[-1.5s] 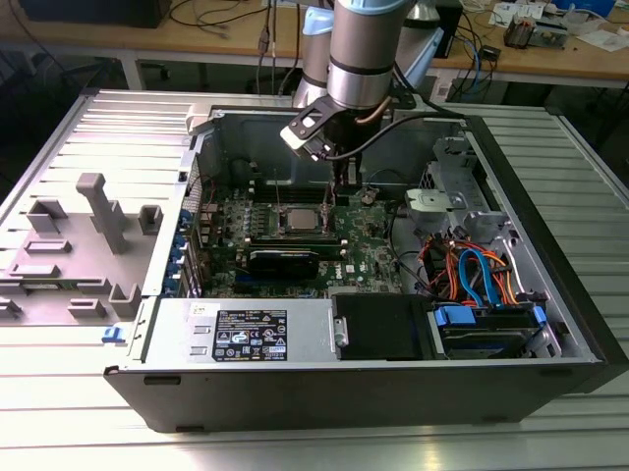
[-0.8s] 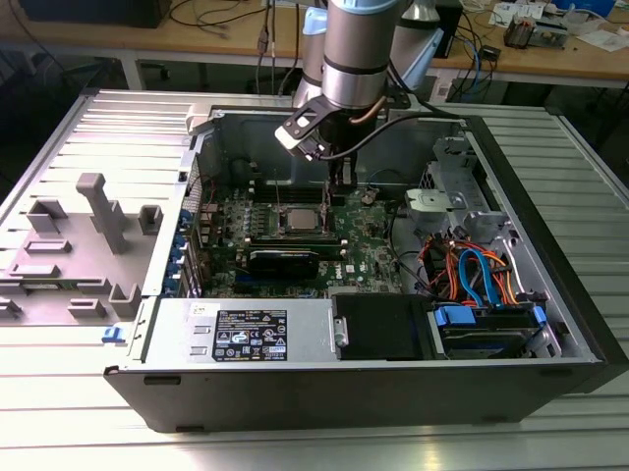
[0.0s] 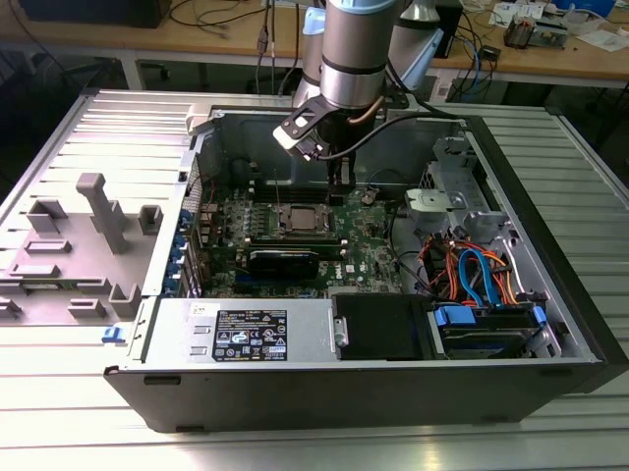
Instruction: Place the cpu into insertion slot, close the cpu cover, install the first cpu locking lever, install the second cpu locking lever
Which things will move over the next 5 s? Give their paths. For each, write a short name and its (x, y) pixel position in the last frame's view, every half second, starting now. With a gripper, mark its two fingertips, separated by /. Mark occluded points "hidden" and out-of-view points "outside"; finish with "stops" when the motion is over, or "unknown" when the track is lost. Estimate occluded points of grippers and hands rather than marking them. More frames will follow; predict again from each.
metal CPU locking lever: (326, 211) (323, 211) (320, 211) (317, 211) (313, 213) (312, 214) (311, 214) (311, 214) (309, 215) stops
gripper: (335, 203)/(335, 203) (334, 203)/(334, 203) (329, 204)/(329, 203) (322, 208)/(322, 208) (317, 213)/(317, 212) (314, 213)/(314, 213) (314, 213)/(314, 213) (314, 213)/(314, 213) (312, 214)/(312, 213) (308, 214)/(308, 214) (306, 214)/(306, 214)

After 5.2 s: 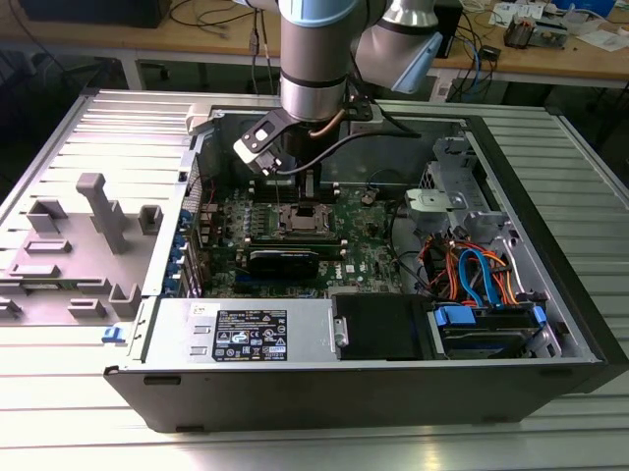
gripper: (305, 214)/(305, 214) (305, 214)/(305, 214) (305, 215)/(305, 214) (298, 217)/(298, 217) (292, 220)/(292, 220) stops

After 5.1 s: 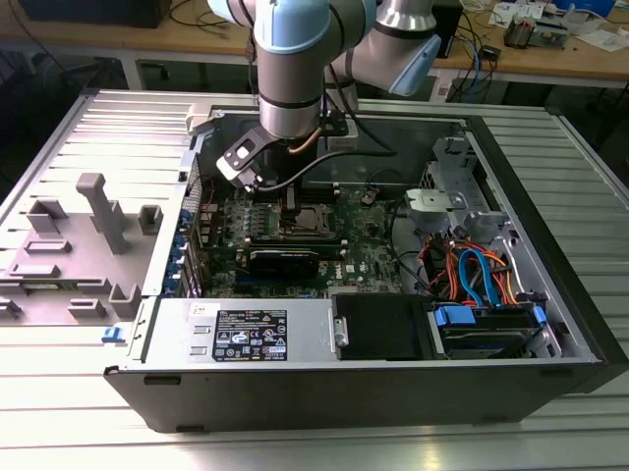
gripper: (289, 222)/(289, 222) (289, 220)/(289, 220) (293, 220)/(293, 220) (300, 220)/(300, 220) stops

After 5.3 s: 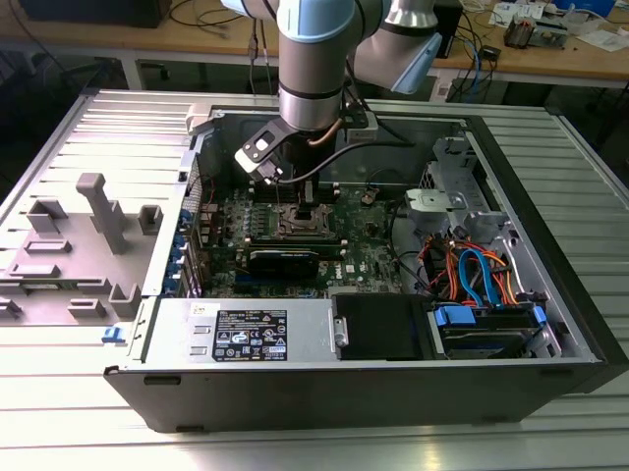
gripper: (304, 217)/(303, 217) (304, 217)/(303, 217) (304, 216)/(304, 216) (304, 211)/(304, 211) (304, 211)/(304, 211) (304, 211)/(304, 211) (304, 211)/(304, 211) (304, 211)/(304, 211) (304, 211)/(304, 211) (304, 209)/(304, 209) (305, 202)/(305, 202)

